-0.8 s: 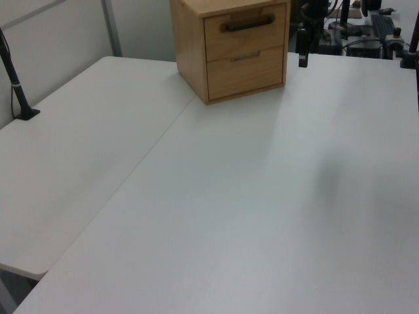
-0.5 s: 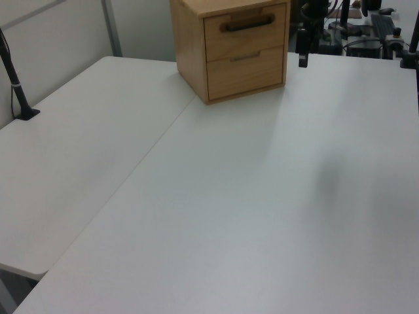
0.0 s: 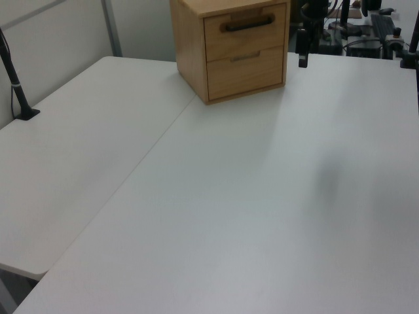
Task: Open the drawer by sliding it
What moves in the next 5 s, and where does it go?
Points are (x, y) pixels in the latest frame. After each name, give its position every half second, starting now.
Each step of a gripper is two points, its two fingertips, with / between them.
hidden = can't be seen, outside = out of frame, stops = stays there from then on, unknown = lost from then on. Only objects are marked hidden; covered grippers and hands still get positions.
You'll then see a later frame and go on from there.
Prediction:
gripper: (313, 54)/(303, 67) (298, 54)/(292, 68) (268, 24)/(268, 45) (252, 5)/(251, 28) (244, 7)/(246, 31) (245, 21)/(249, 40) (244, 27)/(247, 37) (243, 22)/(246, 33) (245, 23)/(248, 31) (248, 22)/(251, 30) (249, 24)/(251, 29)

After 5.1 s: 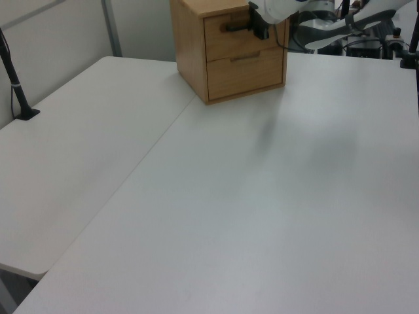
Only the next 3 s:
wooden drawer with black handle: (245, 32) (250, 36) (256, 41) (258, 43) stops
gripper: (249, 25)/(251, 29) (256, 29)/(258, 34) (268, 38)/(269, 43) (270, 41)/(272, 47) (264, 44)/(269, 66) (278, 53)/(281, 76) (305, 57)/(303, 74)

